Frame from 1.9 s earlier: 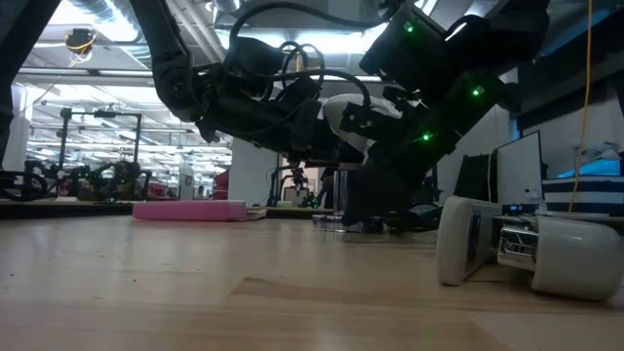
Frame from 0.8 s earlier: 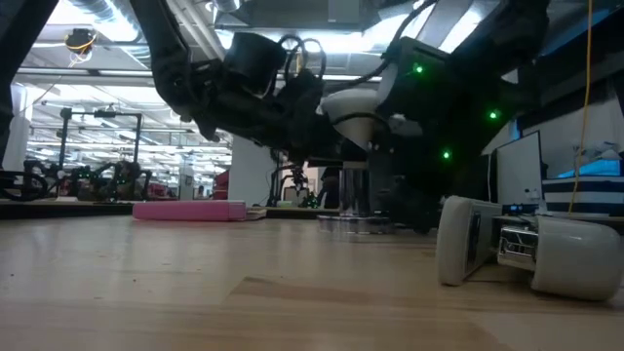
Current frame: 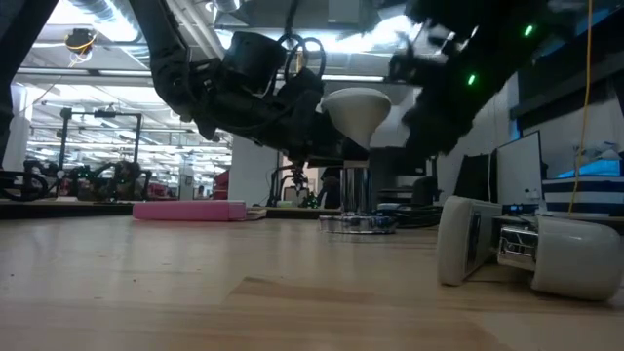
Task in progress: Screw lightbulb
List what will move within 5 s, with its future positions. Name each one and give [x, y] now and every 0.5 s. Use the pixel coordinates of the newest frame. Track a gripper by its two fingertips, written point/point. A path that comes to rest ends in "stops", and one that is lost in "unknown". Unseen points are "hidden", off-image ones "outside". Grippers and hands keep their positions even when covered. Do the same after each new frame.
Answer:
robot's right gripper: [400, 167]/[401, 167] [404, 147]/[404, 146] [363, 187]/[360, 175] [365, 223]/[364, 214] [377, 227]/[377, 222] [392, 226]/[392, 225] [395, 219]/[396, 218] [407, 193]/[407, 192] [450, 106]/[449, 106] [476, 52]/[476, 51] [443, 85]/[442, 75]

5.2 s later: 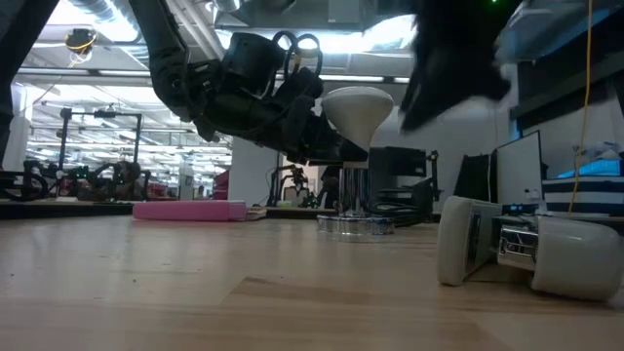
black bundled power cord: [402, 207] [402, 207] [402, 207] [402, 207] [401, 207] [393, 207] [364, 207] [320, 209] [275, 211] [249, 213] [249, 213]
robot's right gripper: [408, 128]/[406, 112] [476, 138]/[467, 126] [455, 147]/[459, 146] [383, 169]/[386, 164] [357, 216]/[359, 207] [378, 231]/[380, 225] [388, 223]/[390, 219] [384, 214]/[386, 211] [373, 186]/[373, 185] [378, 205]/[379, 202] [382, 223]/[385, 220]

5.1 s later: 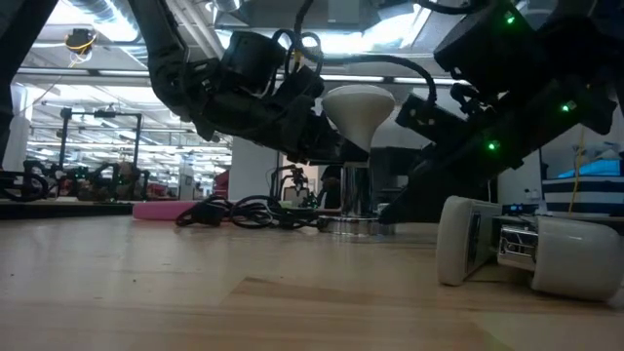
white lightbulb: [359, 119] [359, 119] [359, 119] [359, 120] [355, 124] [351, 129] stops
black bundled power cord: [249, 213] [248, 213] [252, 213] [255, 212] [254, 212] [253, 212] [255, 212] [256, 213] [254, 213] [254, 213] [264, 214]
robot's left gripper: [363, 165]/[364, 162] [363, 165]/[364, 162] [362, 165]/[364, 162] [361, 160]/[365, 158] [354, 163]/[360, 160] [354, 162]/[360, 160] [355, 162]/[361, 160] [353, 167]/[359, 164] [354, 167]/[360, 164] [353, 168]/[359, 165] [349, 169]/[356, 167]
robot's right gripper: [385, 223]/[387, 219] [398, 227]/[402, 223] [371, 185]/[372, 184] [347, 116]/[348, 118] [349, 121]/[351, 121] [357, 205]/[358, 191] [362, 224]/[363, 214] [370, 218]/[372, 214] [373, 211]/[374, 208] [371, 199]/[371, 195] [433, 165]/[430, 161]

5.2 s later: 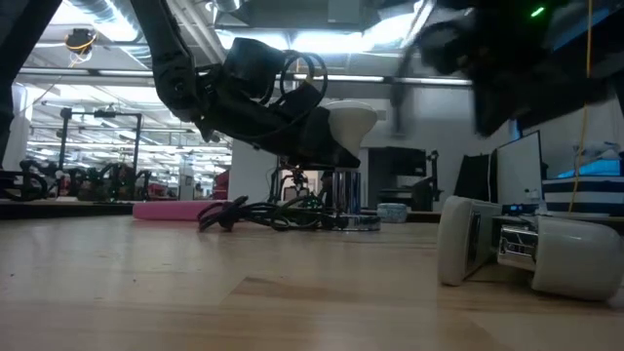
black bundled power cord: [268, 214] [268, 214] [268, 214] [268, 214] [268, 214] [268, 214] [265, 215] [263, 216] [318, 211] [364, 209] [388, 206]
robot's right gripper: [483, 136]/[479, 132] [517, 83]/[514, 80] [479, 131]/[480, 129] [430, 157]/[432, 157] [365, 166]/[374, 164] [331, 200]/[344, 198] [313, 219]/[324, 212] [322, 231]/[323, 230] [349, 238]/[349, 237] [397, 236]/[397, 236] [401, 228]/[401, 228]

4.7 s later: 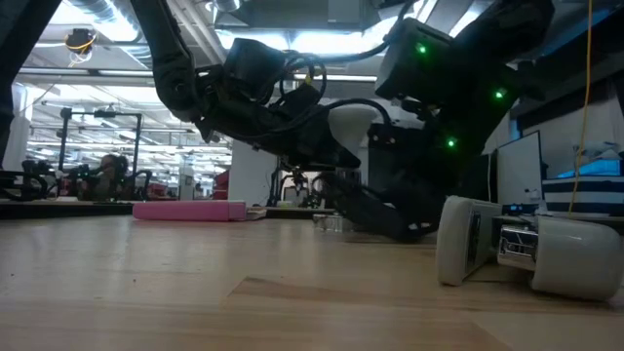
black bundled power cord: [376, 209] [391, 206] [396, 205] [398, 206] [400, 202] [399, 209] [398, 218] [400, 218] [409, 213] stops
robot's right gripper: [399, 233]/[399, 233] [400, 226]/[400, 226] [401, 222]/[401, 222] [402, 222]/[402, 222] [400, 230]/[404, 221] [412, 189]/[415, 182] [399, 175]/[399, 170] [345, 196]/[346, 193] [385, 227]/[391, 220] [384, 208]/[388, 203] [419, 119]/[422, 117]

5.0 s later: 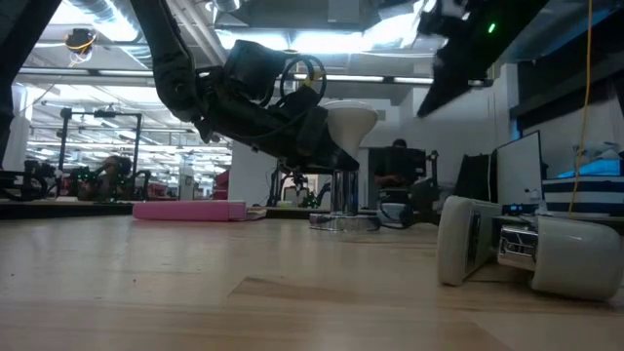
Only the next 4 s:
robot's right gripper: [419, 119]/[422, 117] [427, 57]/[424, 63] [362, 179]/[360, 173] [347, 214]/[351, 204] [353, 224]/[355, 218] [363, 224]/[363, 224] [373, 228]/[374, 228] [379, 226]/[379, 225] [389, 226]/[389, 226]

